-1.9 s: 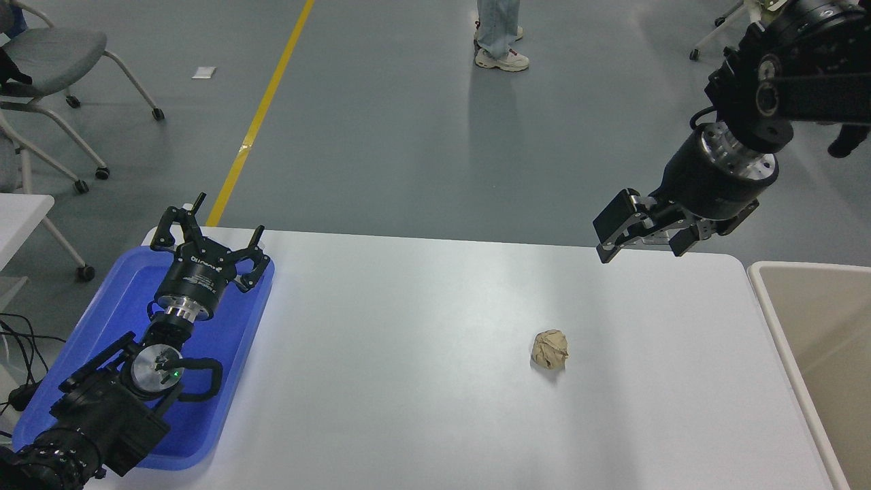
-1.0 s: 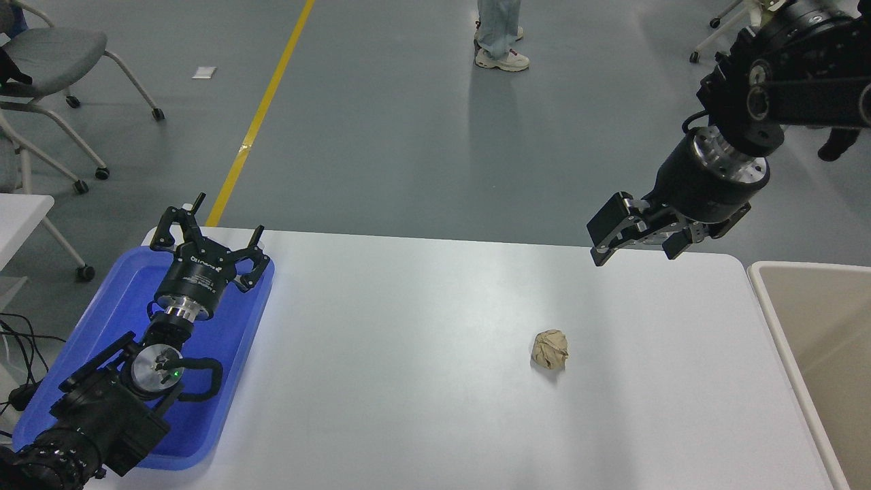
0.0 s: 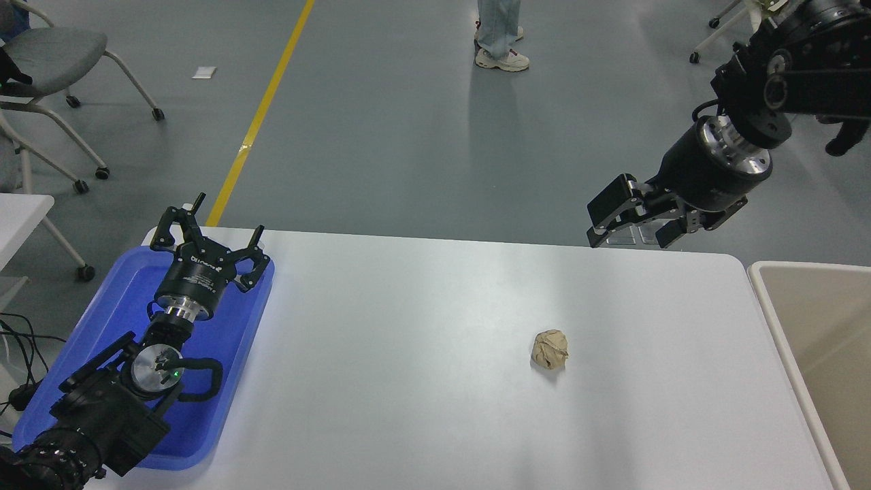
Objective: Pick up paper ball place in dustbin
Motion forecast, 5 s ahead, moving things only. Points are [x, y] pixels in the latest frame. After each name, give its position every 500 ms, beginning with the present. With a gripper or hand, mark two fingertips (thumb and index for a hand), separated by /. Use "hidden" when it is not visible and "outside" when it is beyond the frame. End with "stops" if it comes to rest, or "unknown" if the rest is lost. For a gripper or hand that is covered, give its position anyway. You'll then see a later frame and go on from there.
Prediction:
crumpled brown paper ball: [550, 350] [550, 350] [550, 350] [550, 350] [550, 350] [550, 350] [550, 350] [550, 350] [551, 350] [546, 347] [558, 315]
robot's right gripper: [595, 239]/[659, 240] [596, 234]/[660, 236] [551, 240]/[609, 241] [497, 267]/[548, 262] [506, 293]/[553, 290] [517, 318]/[562, 318] [522, 326]/[567, 326] [525, 334]/[570, 333] [536, 336]/[557, 333] [542, 336]/[542, 336] [560, 295]/[560, 295]

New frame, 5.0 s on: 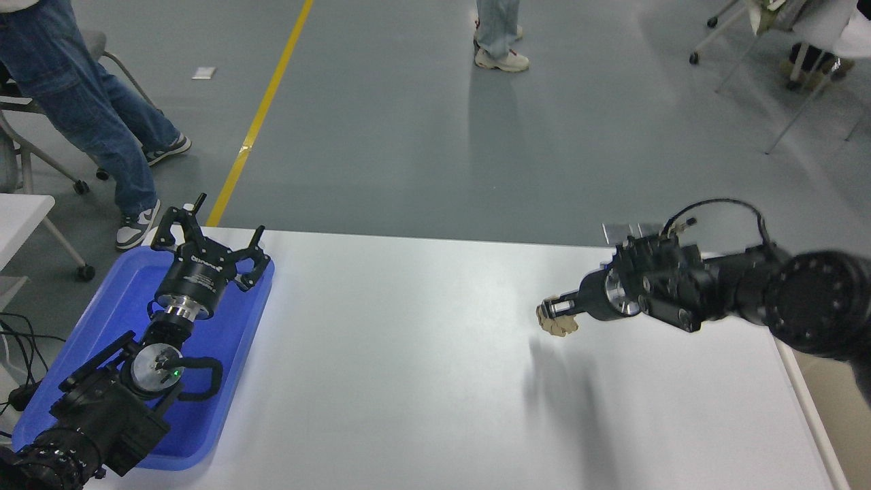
crumpled brown paper ball: [557, 317] [608, 235] [626, 197] [666, 171] [788, 206] hidden hidden hidden hidden hidden hidden
bystander's hand: outside [65, 50]/[59, 65] outside [12, 37]/[7, 52] [16, 41]/[11, 54] [17, 47]/[11, 59] [17, 49]/[11, 61] [21, 51]/[16, 64] [32, 46]/[28, 63] [42, 40]/[38, 57] [52, 33]/[48, 50]
robot's right gripper: [559, 297]/[559, 297] [603, 224]/[603, 224] [622, 166]/[622, 166] [644, 155]/[644, 155] [789, 186]/[789, 186] outside outside outside outside outside [832, 120]/[773, 162]

